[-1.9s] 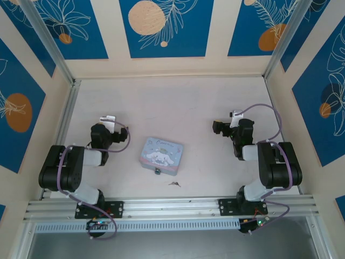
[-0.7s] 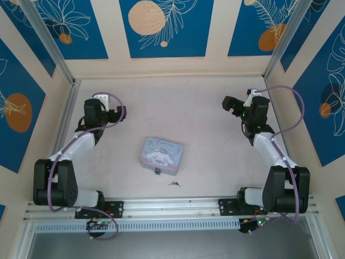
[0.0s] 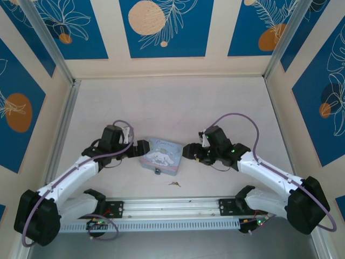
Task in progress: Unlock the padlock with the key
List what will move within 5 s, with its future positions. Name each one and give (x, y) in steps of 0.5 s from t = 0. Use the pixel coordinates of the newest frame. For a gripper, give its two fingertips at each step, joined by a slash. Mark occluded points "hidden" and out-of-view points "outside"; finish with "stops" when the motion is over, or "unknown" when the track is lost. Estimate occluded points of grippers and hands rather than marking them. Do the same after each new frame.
light blue cartoon tin box: (161, 156) (161, 156) (166, 150) (174, 141) (177, 140) stops
small teal padlock: (157, 172) (157, 172) (165, 166) (174, 156) (176, 155) stops
robot's left gripper: (134, 150)/(148, 147) (140, 155)/(155, 152) (148, 153)/(163, 150) (157, 144)/(173, 141) (159, 142)/(175, 140) (160, 143)/(176, 140) (154, 137)/(170, 134) (141, 140)/(157, 135) (137, 142)/(153, 135) stops
robot's right gripper: (183, 153)/(194, 157) (177, 158)/(186, 161) (182, 143)/(187, 145) (189, 132)/(193, 136) (188, 130)/(196, 136) (188, 127)/(196, 134) (198, 125)/(209, 133) (178, 169)/(189, 167) (171, 184)/(179, 177) (172, 184)/(178, 178) (172, 185)/(177, 179)

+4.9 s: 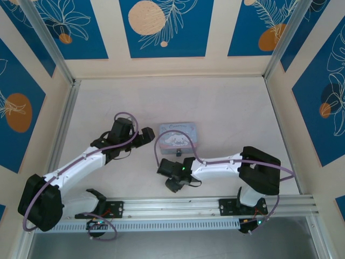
small metal keys on a ring: hidden hidden (174, 169) (178, 155) (184, 135) (184, 135) (183, 135) (183, 135) (185, 131) (190, 124) (191, 121)
robot's left gripper: (136, 142)/(152, 134) (136, 142)/(151, 134) (137, 142)/(152, 134) (148, 139)/(160, 131) (170, 135)/(177, 129) (176, 134)/(181, 130) (179, 132)/(182, 130) (182, 131)/(182, 131) (184, 126)/(184, 126) (189, 116)/(189, 116) (190, 115)/(190, 115)
robot's right gripper: (172, 185)/(178, 178) (172, 182)/(173, 182) (175, 173)/(175, 173) (181, 150)/(181, 150) (186, 134)/(186, 134) (186, 133)/(186, 133) (186, 134)/(186, 134) (186, 134)/(186, 134) (194, 123)/(200, 128) (191, 119)/(195, 121) (192, 119)/(193, 121)

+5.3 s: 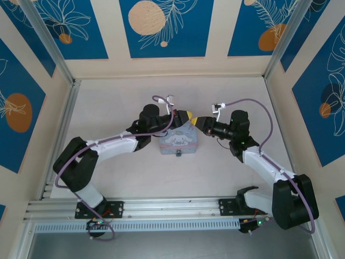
small metal keys on a ring: (191, 121) (191, 121) (191, 122) (190, 121) (189, 123) (186, 127) (184, 127) (183, 127) (182, 127) (182, 128) (181, 123)
robot's left gripper: (191, 114)/(191, 114) (188, 116)/(193, 112) (178, 124)/(189, 115) (179, 126)/(185, 118) (177, 129)/(184, 119) (177, 130)/(183, 121) (179, 129)/(183, 123) (181, 128)/(184, 124) (184, 126)/(184, 125) (183, 124)/(183, 124) (180, 114)/(180, 114)
robot's right gripper: (192, 120)/(193, 122) (194, 123)/(194, 123) (194, 125)/(194, 125) (193, 121)/(194, 121) (193, 125)/(193, 125) (188, 131)/(188, 131) (186, 128)/(186, 128) (186, 128)/(186, 128) (185, 129)/(185, 128) (194, 122)/(209, 121) (194, 115)/(204, 120)

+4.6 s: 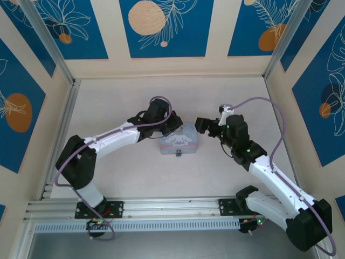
small metal keys on a ring: (182, 128) (181, 122) (180, 116) (180, 112) stops
robot's left gripper: (182, 123)/(182, 123) (178, 112)/(178, 112) (177, 106)/(177, 106) (178, 103)/(178, 103) stops
robot's right gripper: (198, 119)/(215, 120) (193, 115)/(200, 120) (187, 111)/(188, 114) (182, 110)/(182, 113) (180, 108)/(180, 111) (180, 105)/(180, 109) (182, 104)/(182, 108) (181, 105)/(180, 108) (180, 108)/(180, 110) stops

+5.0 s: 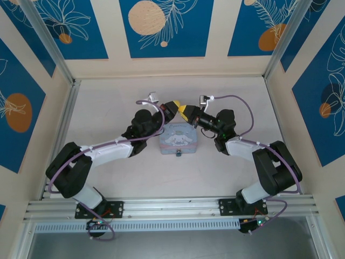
light blue cartoon tin box: (178, 138) (178, 138) (178, 138) (178, 138) (178, 138) (179, 137) (180, 135) (181, 133) (182, 131) stops
small metal keys on a ring: (180, 111) (184, 117) (188, 124) (191, 132) (191, 135) stops
robot's left gripper: (179, 103)/(179, 103) (177, 108)/(180, 105) (153, 124)/(166, 119) (162, 161)/(176, 163) (168, 160)/(180, 164) (171, 156)/(183, 161) (175, 151)/(186, 155) (179, 146)/(190, 148) (177, 146)/(188, 148) (183, 145)/(193, 146) (184, 145)/(192, 144)
robot's right gripper: (179, 108)/(179, 109) (181, 113)/(181, 113) (190, 122)/(190, 122) (194, 130)/(194, 130) (193, 133)/(193, 133) stops

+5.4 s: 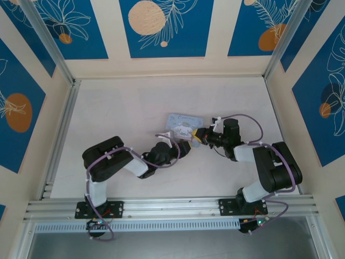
light blue cartoon tin box: (184, 129) (184, 129) (184, 129) (184, 129) (184, 130) (173, 131) (165, 133) (168, 134) (168, 133) (169, 132) (170, 131)
small teal padlock: hidden hidden hidden (182, 143) (181, 143) hidden hidden (170, 142) (170, 137) (170, 134) (171, 133)
small metal keys on a ring: (192, 136) (192, 136) (191, 135) (191, 135) (193, 132) (192, 144) (188, 157) (188, 154) (185, 148) (184, 145) (183, 144)
robot's left gripper: (183, 145)/(190, 144) (183, 145)/(190, 143) (184, 145)/(188, 144) (184, 146)/(186, 145) (185, 146)/(185, 146) (165, 145)/(165, 145) (167, 148)/(167, 148) (172, 146)/(172, 146) (172, 140)/(172, 140) (171, 135)/(172, 135) (173, 134)/(173, 134)
robot's right gripper: (193, 133)/(193, 133) (193, 133)/(193, 133) (192, 133)/(192, 133) (192, 133)/(192, 133) (193, 131)/(193, 131) (195, 144)/(195, 144) (189, 155)/(189, 155) (189, 151)/(189, 152) (187, 146)/(187, 146) (184, 142)/(185, 142) (184, 140)/(184, 140)

